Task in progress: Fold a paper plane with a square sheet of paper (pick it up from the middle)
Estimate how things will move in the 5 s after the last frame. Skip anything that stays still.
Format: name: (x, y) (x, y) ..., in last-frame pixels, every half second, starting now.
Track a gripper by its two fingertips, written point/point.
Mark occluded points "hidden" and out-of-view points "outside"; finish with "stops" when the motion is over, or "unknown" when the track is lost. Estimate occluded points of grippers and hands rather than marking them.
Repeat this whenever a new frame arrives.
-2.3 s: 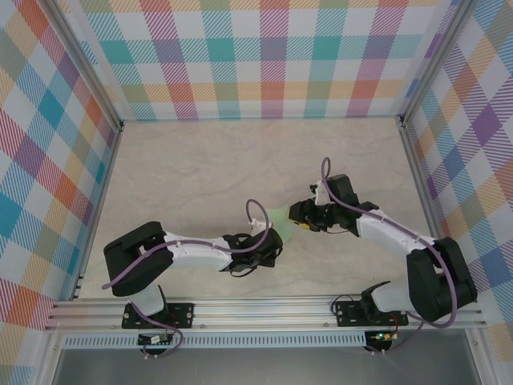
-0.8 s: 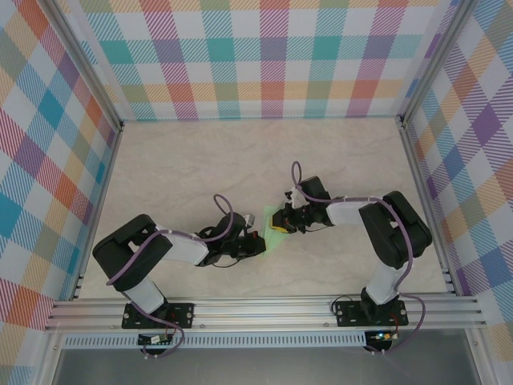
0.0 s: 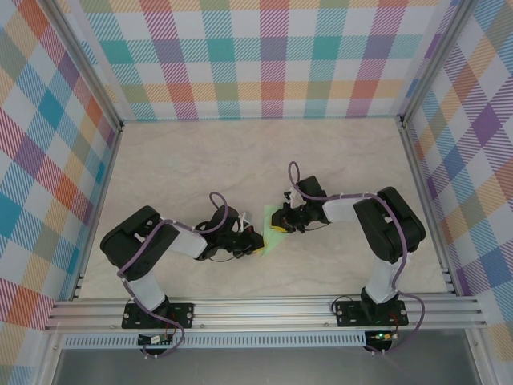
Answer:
robot's left gripper: (265, 245)/(265, 245) (265, 245)/(265, 245) (265, 245)/(267, 244) (262, 246)/(265, 245) (263, 247)/(263, 247) (261, 250)/(264, 249) (261, 236)/(264, 235) (270, 240)/(271, 240) (266, 248)/(267, 248) (266, 254)/(267, 253) (268, 263)/(269, 263)

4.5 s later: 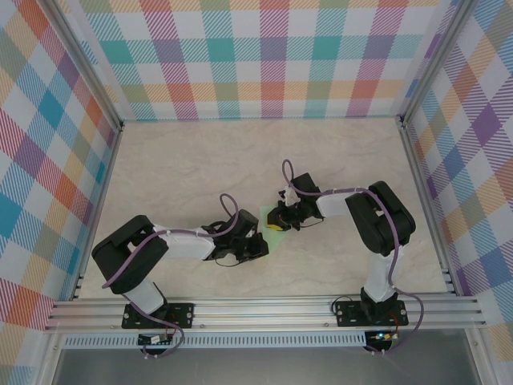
robot's left gripper: (266, 254)/(267, 253) (268, 263)/(269, 263) (259, 258)/(260, 258) (274, 242)/(275, 242) (267, 246)/(267, 246) (266, 248)/(266, 248) stops
robot's right gripper: (266, 226)/(267, 227) (265, 226)/(267, 227) (265, 227)/(267, 227) (265, 226)/(266, 227) (266, 226)/(267, 227) (267, 223)/(269, 223) (266, 226)/(267, 227) (267, 220)/(269, 220) (270, 213)/(271, 213) (274, 206)/(275, 207) (277, 198)/(278, 199)

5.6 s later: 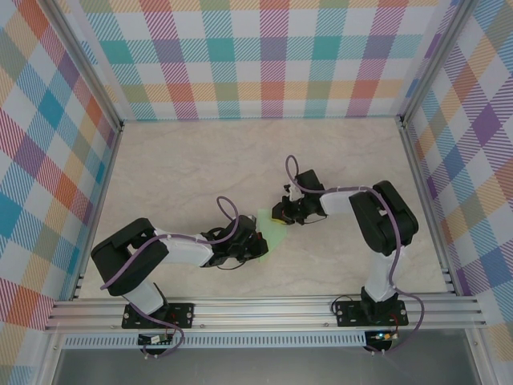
robot's left gripper: (266, 250)/(266, 250) (266, 250)/(266, 250) (266, 250)/(266, 250) (260, 250)/(263, 250) (262, 253)/(265, 251) (257, 266)/(261, 264) (243, 249)/(248, 247) (263, 232)/(266, 231) (259, 240)/(261, 239) stops
robot's right gripper: (272, 217)/(273, 218) (281, 200)/(283, 201) (264, 224)/(266, 225) (265, 230)/(266, 230) (264, 230)/(265, 230) (264, 230)/(266, 230) (271, 221)/(277, 223) (282, 229)/(290, 233) stops

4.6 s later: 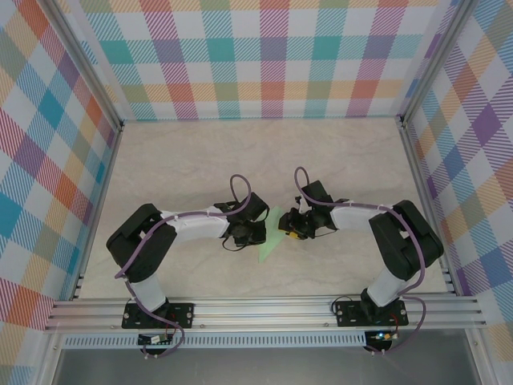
light green folded paper: (270, 230) (270, 230) (270, 230) (269, 230) (268, 230) (271, 226) (294, 227) (302, 228) (290, 229) (279, 229) (277, 230)
robot's left gripper: (259, 239)/(260, 239) (259, 239)/(260, 239) (259, 239)/(260, 239) (259, 239)/(260, 239) (258, 239)/(259, 239) (255, 237)/(258, 236) (235, 227)/(241, 224) (216, 231)/(223, 227) (213, 232)/(222, 228) (233, 235)/(241, 231) (241, 236)/(250, 233)
robot's right gripper: (280, 229)/(286, 232) (280, 228)/(286, 231) (275, 227)/(282, 231) (271, 224)/(277, 229) (266, 226)/(271, 230) (266, 225)/(267, 226) (294, 208)/(295, 208) (284, 225)/(288, 223) (259, 229)/(279, 226) (281, 227)/(295, 230) (282, 231)/(288, 232)

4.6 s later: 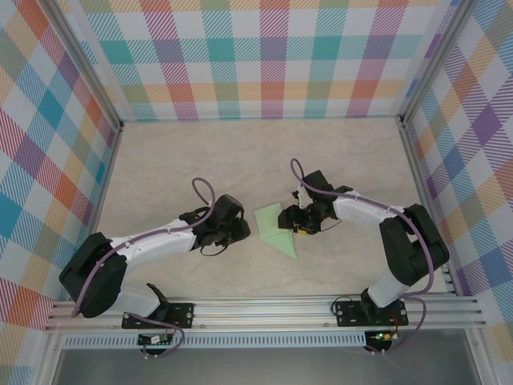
robot's left gripper: (237, 235)/(246, 231) (241, 236)/(251, 232) (242, 236)/(252, 233) (242, 236)/(252, 233) (242, 237)/(252, 234) (247, 237)/(257, 234) (257, 235)/(268, 232) (267, 234)/(273, 232) (271, 233)/(271, 233) stops
robot's right gripper: (280, 227)/(293, 230) (284, 232)/(288, 233) (282, 232)/(286, 235) (285, 225)/(288, 227) (275, 236)/(278, 237) (282, 238)/(284, 239) (283, 239)/(285, 241) (283, 239)/(285, 240) (284, 238)/(287, 240) (292, 234)/(300, 234) (302, 237)/(312, 238)

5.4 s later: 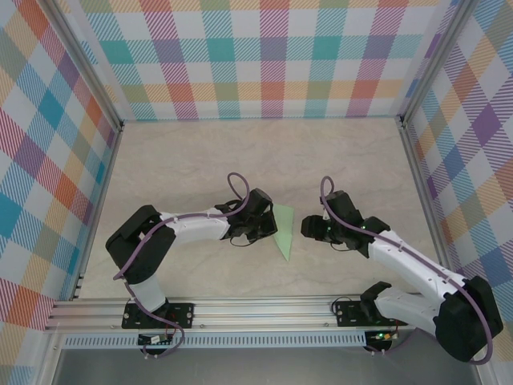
robot's left gripper: (274, 230)/(274, 230) (275, 231)/(276, 231) (276, 231)/(276, 231) (276, 231)/(277, 231) (276, 231)/(276, 231) (276, 231)/(276, 231) (277, 230)/(277, 230) (276, 231)/(278, 230) (264, 220)/(277, 215) (257, 226)/(272, 218) (268, 221)/(269, 221)
robot's right gripper: (304, 227)/(315, 230) (300, 228)/(312, 231) (298, 230)/(309, 232) (289, 252)/(296, 249) (280, 249)/(287, 242) (279, 246)/(287, 240) (282, 245)/(287, 241) (285, 241)/(287, 241) (288, 242)/(288, 242) (281, 245)/(282, 244) (278, 249)/(286, 243)

